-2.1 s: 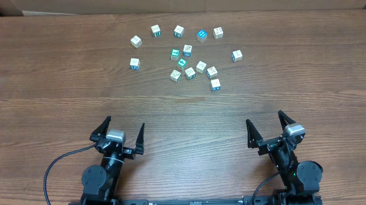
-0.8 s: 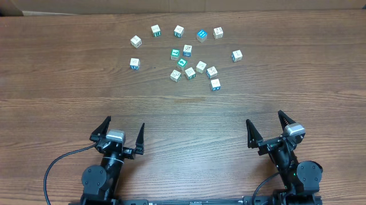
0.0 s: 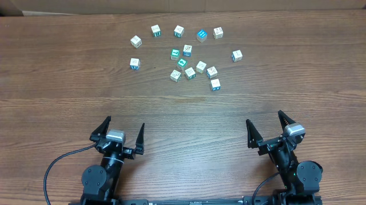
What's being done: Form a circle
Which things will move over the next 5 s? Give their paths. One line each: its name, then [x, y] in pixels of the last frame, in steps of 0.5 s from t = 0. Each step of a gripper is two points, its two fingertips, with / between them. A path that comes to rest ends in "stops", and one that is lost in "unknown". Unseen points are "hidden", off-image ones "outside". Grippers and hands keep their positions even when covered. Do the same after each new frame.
robot's left gripper: [110, 119]/[140, 124] [110, 119]/[140, 124] [110, 119]/[140, 124] [110, 119]/[140, 124] [110, 119]/[140, 124] [110, 119]/[140, 124] [108, 117]/[139, 123] [85, 99]/[124, 105] [95, 55]/[133, 58] [113, 53]/[145, 53] [131, 55]/[140, 54]

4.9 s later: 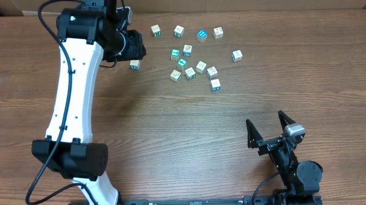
robot's left gripper: [127, 55]/[142, 53] [133, 56]/[140, 55] [139, 58]/[148, 56] [163, 68]/[175, 67] [167, 70]/[180, 69] [175, 68]/[188, 66] [177, 54]/[190, 53] [176, 62]/[190, 61] [176, 62]/[188, 61] [175, 62]/[188, 61] [176, 64]/[183, 64]

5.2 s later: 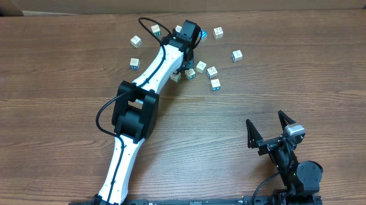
robot's left gripper: [173, 64]/[180, 64] [168, 62]/[181, 62] [168, 64]/[178, 62] [170, 63]/[176, 62] [169, 64]/[179, 62] [169, 61]/[178, 60] [169, 62]/[176, 61] [165, 58]/[171, 57] [156, 73]/[163, 73] [164, 90]/[171, 90] [173, 107]/[181, 108]

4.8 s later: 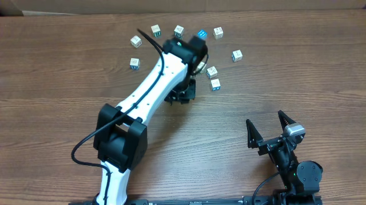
robot's left gripper: [172, 102]/[179, 103] [176, 99]/[189, 100] [165, 71]/[179, 68] [164, 62]/[178, 58] [162, 62]/[177, 58] [161, 63]/[177, 59] [162, 63]/[178, 58] [159, 62]/[176, 56] [159, 60]/[177, 55] [161, 69]/[176, 65] [165, 70]/[175, 67]

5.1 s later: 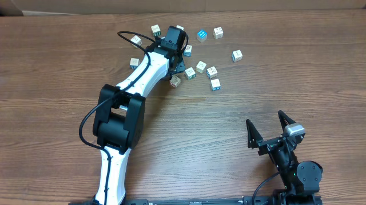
green number 4 block: hidden hidden hidden hidden [172, 71] [167, 83] [180, 96] [189, 106] [193, 111] [195, 108] [194, 106]
robot's left gripper: [166, 70]/[175, 67] [168, 70]/[175, 68] [168, 71]/[176, 69] [169, 71]/[174, 70] [168, 63]/[173, 62] [161, 76]/[166, 75] [179, 92]/[185, 92] [187, 103]/[192, 103] [191, 103]/[196, 104] stops

